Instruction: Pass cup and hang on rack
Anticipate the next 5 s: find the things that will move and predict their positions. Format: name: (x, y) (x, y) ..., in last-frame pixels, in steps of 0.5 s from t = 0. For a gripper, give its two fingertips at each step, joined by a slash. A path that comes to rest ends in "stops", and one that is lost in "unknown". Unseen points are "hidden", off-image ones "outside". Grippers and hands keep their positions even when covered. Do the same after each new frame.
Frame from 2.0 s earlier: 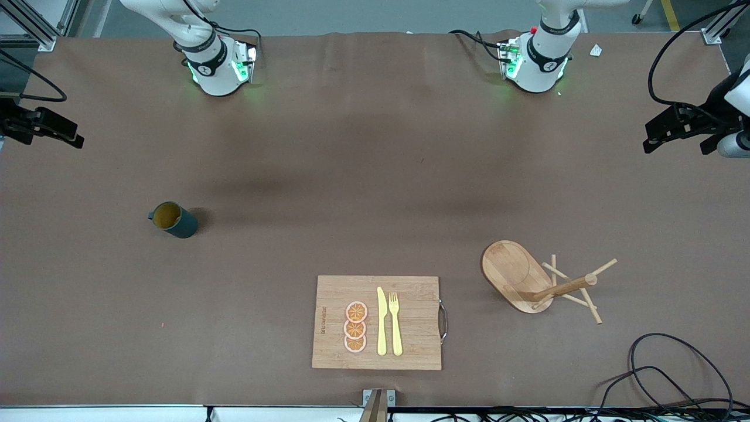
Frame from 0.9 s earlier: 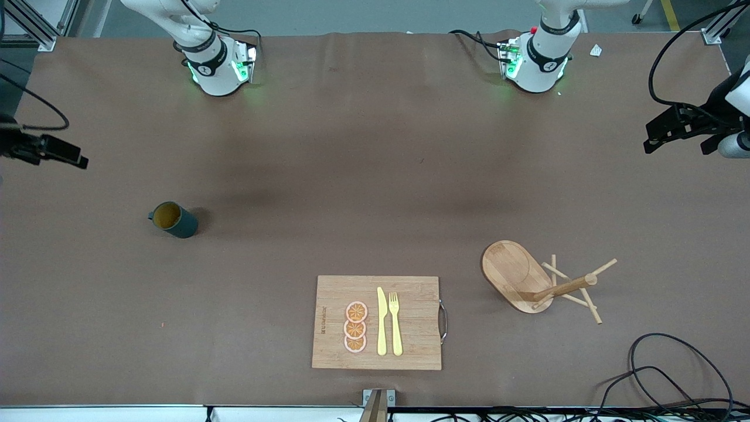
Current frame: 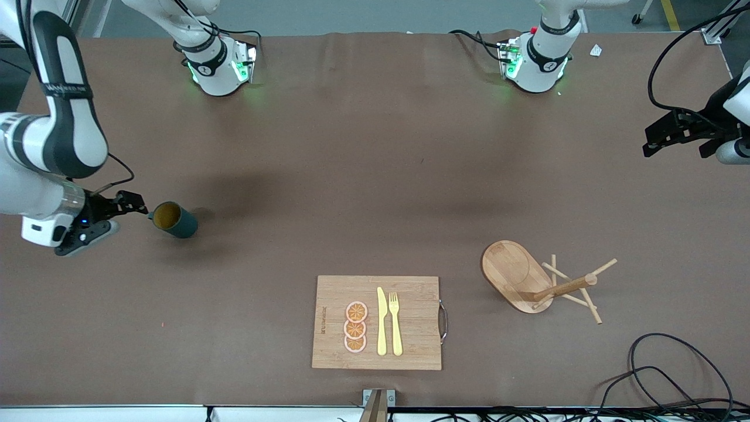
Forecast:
dark teal mug: (175, 219) (175, 219) (177, 219) (182, 215) (219, 210) (278, 203) (329, 197) (363, 197) (382, 195) (391, 192) (396, 190)
robot's right gripper: (114, 228)/(144, 211) (136, 236)/(162, 215) (159, 233)/(169, 223) (166, 225)/(167, 224) (202, 220)/(203, 219) (264, 209)/(265, 208) (313, 202)/(314, 201) (348, 204)/(349, 204) (369, 202)/(370, 201) (382, 197)/(384, 197) (379, 199)/(387, 195)

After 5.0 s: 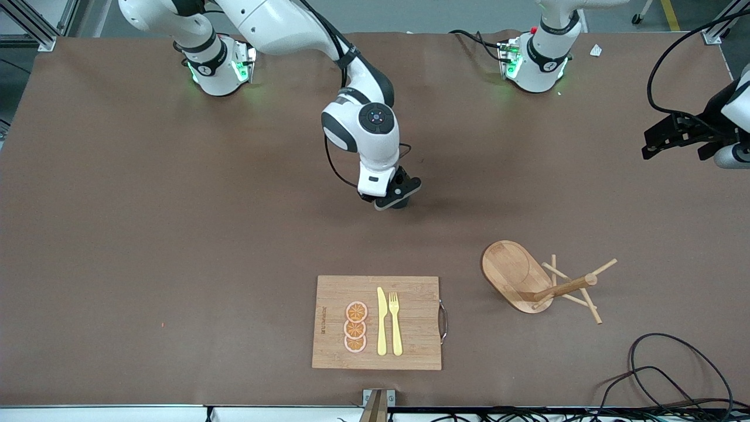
robot's left gripper: (646, 155)/(698, 155) (644, 155)/(696, 158) (625, 149)/(674, 154) (572, 146)/(620, 142) (468, 148)/(509, 131) (388, 155)/(421, 136) (365, 171)/(393, 152) (369, 182)/(392, 162) (374, 193)/(397, 175) (379, 192)/(393, 180) (382, 189)/(387, 185)
robot's right gripper: (378, 200)/(388, 195) (367, 204)/(395, 190) (331, 192)/(364, 180) (202, 211)/(241, 213) (133, 210)/(173, 214) (56, 204)/(98, 207) (58, 200)/(101, 201) (60, 192)/(104, 192) (53, 175)/(98, 176) (25, 144)/(72, 147) (18, 128)/(67, 130)

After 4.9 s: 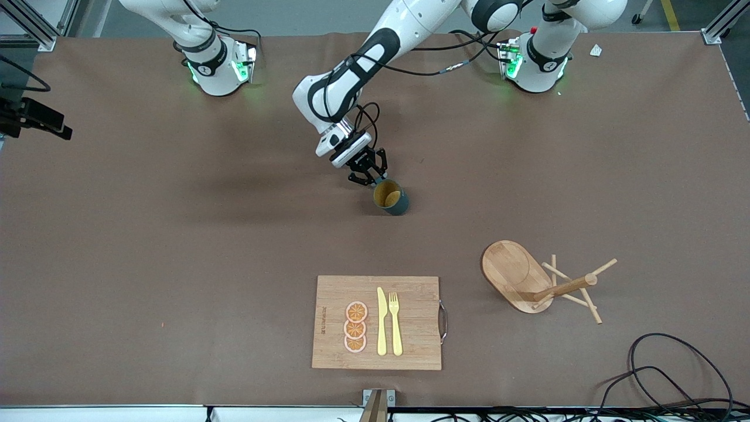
dark teal mug: (390, 197) (389, 199) (386, 191) (400, 192) (452, 206) (499, 218) (516, 238) (533, 250) (544, 254) (547, 259) (546, 265)
robot's left gripper: (383, 189)/(388, 185) (379, 189)/(385, 185) (360, 169)/(367, 164) (378, 170)/(384, 164) (438, 188)/(442, 181) (508, 203)/(510, 196) (527, 225)/(528, 219) (547, 237)/(548, 231) (557, 240)/(556, 234) (562, 243)/(561, 237) (565, 249)/(563, 234)
robot's right gripper: (20, 132)/(68, 134) (14, 116)/(64, 117) (18, 116)/(68, 117) stops

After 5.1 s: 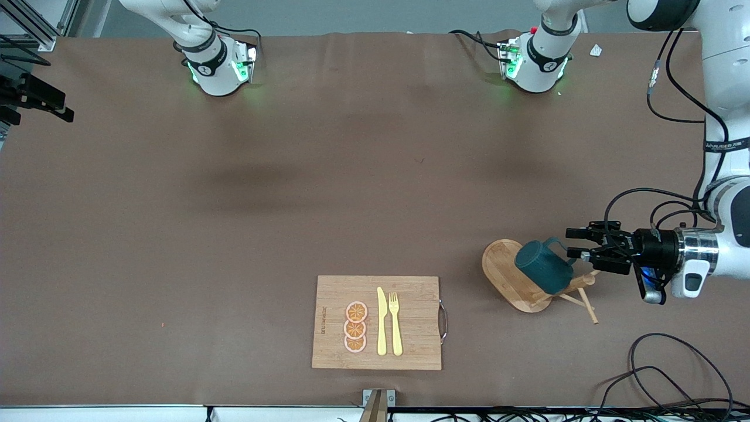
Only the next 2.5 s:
robot's left gripper: (569, 251)/(567, 234) (593, 240)/(595, 216) (597, 199)/(616, 181) (611, 163)/(650, 153) (593, 151)/(637, 149) (586, 135)/(638, 137)

